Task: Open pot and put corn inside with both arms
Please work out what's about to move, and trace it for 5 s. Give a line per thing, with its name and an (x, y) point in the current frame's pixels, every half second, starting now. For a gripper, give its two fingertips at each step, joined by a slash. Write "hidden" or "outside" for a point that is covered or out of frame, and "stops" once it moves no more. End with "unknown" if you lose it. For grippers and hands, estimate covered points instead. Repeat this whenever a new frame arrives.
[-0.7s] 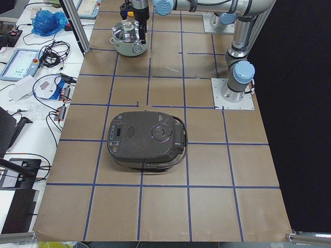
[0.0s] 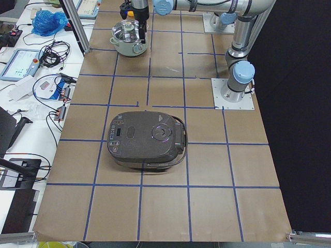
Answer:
glass pot lid: (129, 30) (129, 30) (129, 30) (129, 30) (129, 30) (129, 30) (129, 28) (126, 33) (120, 56) (118, 74) (121, 83)
yellow corn cob: (136, 13) (136, 13) (136, 13) (136, 13) (136, 13) (136, 13) (136, 13) (134, 12) (128, 10) (125, 13) (126, 27)
left gripper: (143, 44)/(143, 39) (138, 37)/(138, 33) (133, 31)/(133, 27) (128, 25)/(128, 21) (128, 25)/(128, 22) (128, 26)/(128, 23) (127, 25)/(128, 21) (124, 29)/(125, 26) (118, 54)/(119, 50) (115, 72)/(117, 68) (119, 80)/(120, 76)
right gripper: outside outside outside outside outside outside (135, 15)/(135, 11) (134, 14)/(134, 11) (129, 12)/(129, 9) (126, 16)/(126, 12) (127, 30)/(127, 26)

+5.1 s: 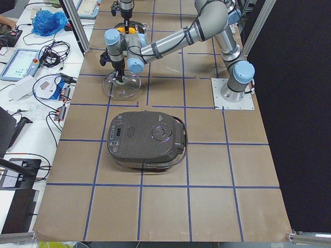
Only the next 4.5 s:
yellow corn cob: (126, 30) (127, 33) (128, 36) (128, 39) stops
left gripper: (119, 83)/(121, 79) (122, 76)/(123, 71) (125, 69)/(125, 64) (128, 62)/(128, 57) (135, 54)/(135, 49) (142, 45)/(142, 40) (144, 43)/(144, 38) stops

